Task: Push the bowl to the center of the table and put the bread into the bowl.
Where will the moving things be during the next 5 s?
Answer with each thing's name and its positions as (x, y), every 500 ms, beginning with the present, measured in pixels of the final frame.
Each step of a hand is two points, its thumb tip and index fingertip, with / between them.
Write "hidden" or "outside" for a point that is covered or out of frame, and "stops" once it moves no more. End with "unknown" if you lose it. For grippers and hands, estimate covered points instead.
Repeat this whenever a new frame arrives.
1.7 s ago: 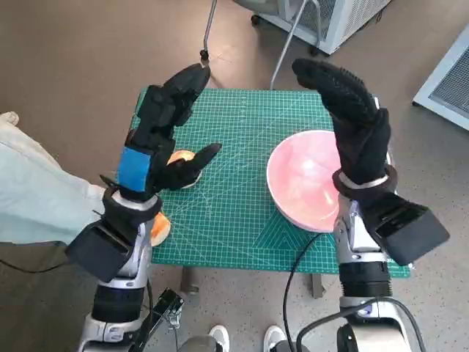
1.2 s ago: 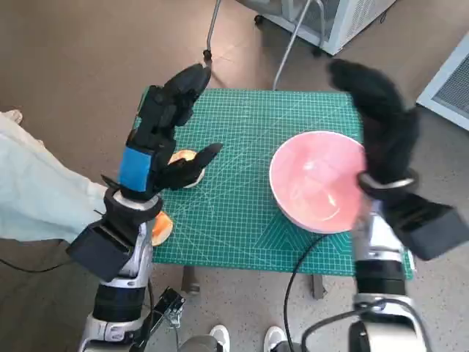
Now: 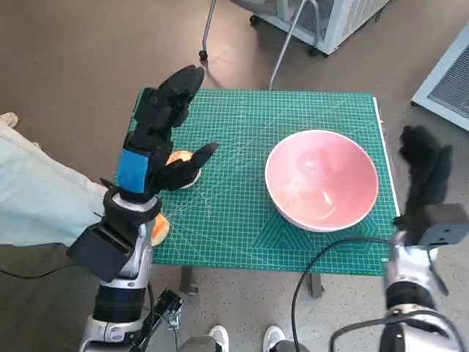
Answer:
pink bowl: (322, 180) (317, 181) (289, 174) (270, 169) stops
hand on the left: (216, 144)/(202, 69) (215, 144)/(201, 69) (210, 148)/(195, 72) (204, 150)/(190, 76) (173, 168)/(171, 96) (142, 185)/(153, 115) (118, 204)/(141, 137) (123, 234)/(162, 177) (126, 240)/(173, 198) (129, 238)/(174, 204) (128, 231)/(171, 200)
hand on the right: (449, 147)/(421, 128) (416, 155)/(385, 139) (392, 136)/(359, 122) (380, 121)/(345, 108) (386, 103)/(332, 81) (393, 85)/(318, 54) (396, 78)/(303, 37) (391, 96)/(291, 51) (385, 98)/(286, 55) (385, 101)/(286, 59) (386, 104)/(288, 62)

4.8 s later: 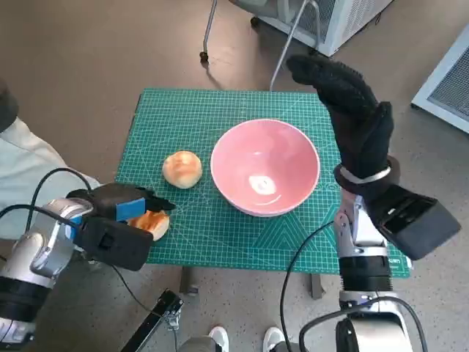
long striped bread: (144, 216) (140, 203) (144, 155) (218, 137) (256, 152) (267, 167) stops
hand on the left: (132, 236)/(174, 207) (123, 222)/(167, 191) (137, 173)/(174, 142) (205, 153)/(248, 123) (243, 164)/(281, 140) (245, 174)/(291, 132) (219, 174)/(261, 125) (188, 172)/(223, 118) (158, 171)/(185, 111) (167, 178)/(197, 128) (178, 183)/(210, 143)
hand on the right: (386, 103)/(287, 62) (387, 104)/(289, 62) (390, 105)/(291, 63) (393, 103)/(293, 64) (394, 110)/(295, 68) (401, 112)/(302, 68) (401, 114)/(303, 69) (399, 114)/(301, 71) stops

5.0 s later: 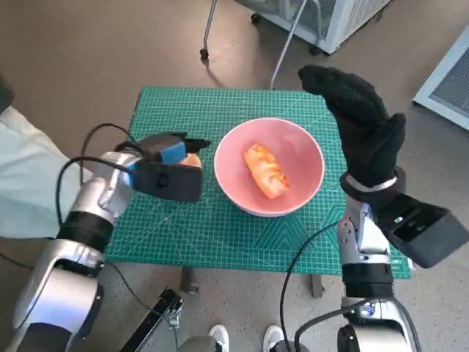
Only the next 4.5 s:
round bread bun: (184, 169) (174, 164) (163, 160) (172, 153) (210, 145) (249, 136) (249, 158) (244, 177) (245, 179) (245, 181)
hand on the left: (178, 183)/(210, 143) (170, 179)/(198, 148) (161, 174)/(187, 152) (171, 168)/(195, 151) (209, 161)/(232, 141) (246, 153)/(270, 131) (247, 165)/(278, 131) (241, 169)/(271, 119) (239, 150)/(253, 86) (237, 132)/(234, 54)
hand on the right: (400, 115)/(300, 72) (400, 117)/(300, 73) (401, 119)/(300, 74) (400, 119)/(300, 75) (398, 118)/(298, 75) (396, 116)/(296, 75) (399, 116)/(298, 74) (403, 116)/(300, 69) (408, 113)/(303, 61) (413, 111)/(306, 53)

